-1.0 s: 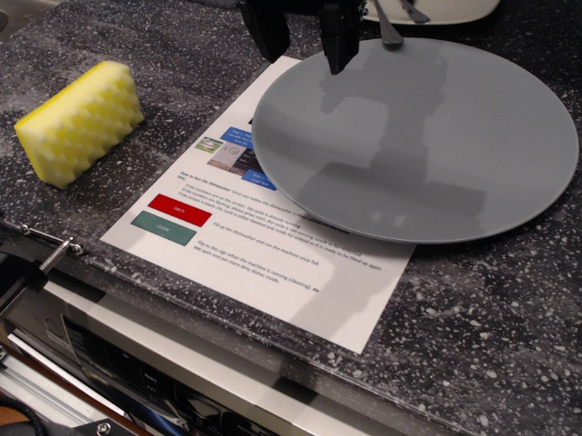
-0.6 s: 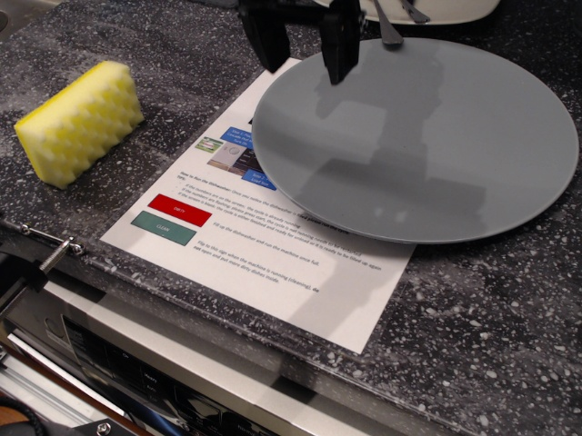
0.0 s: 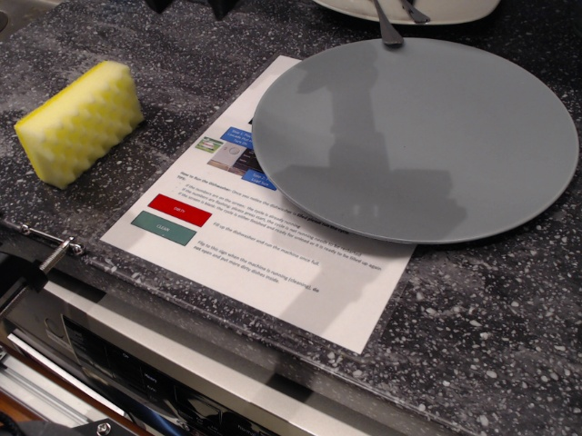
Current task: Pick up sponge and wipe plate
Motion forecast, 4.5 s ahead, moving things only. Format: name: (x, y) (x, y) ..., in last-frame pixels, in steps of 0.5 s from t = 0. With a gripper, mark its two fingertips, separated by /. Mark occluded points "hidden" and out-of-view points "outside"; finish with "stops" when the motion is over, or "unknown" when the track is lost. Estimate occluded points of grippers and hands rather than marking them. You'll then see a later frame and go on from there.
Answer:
yellow sponge: (80, 124) (80, 124) (80, 124) (78, 123) (83, 116) (165, 105) (256, 100) (297, 99) (337, 98) (428, 78)
black robot gripper: (158, 12)/(220, 19) (94, 28)/(145, 41) (67, 43)/(115, 60) (73, 69)/(115, 87) (86, 69)/(117, 82) (171, 57)/(193, 64) (263, 53)/(282, 57) (299, 53)/(318, 55) (335, 53)/(354, 54) (406, 30)/(426, 31)

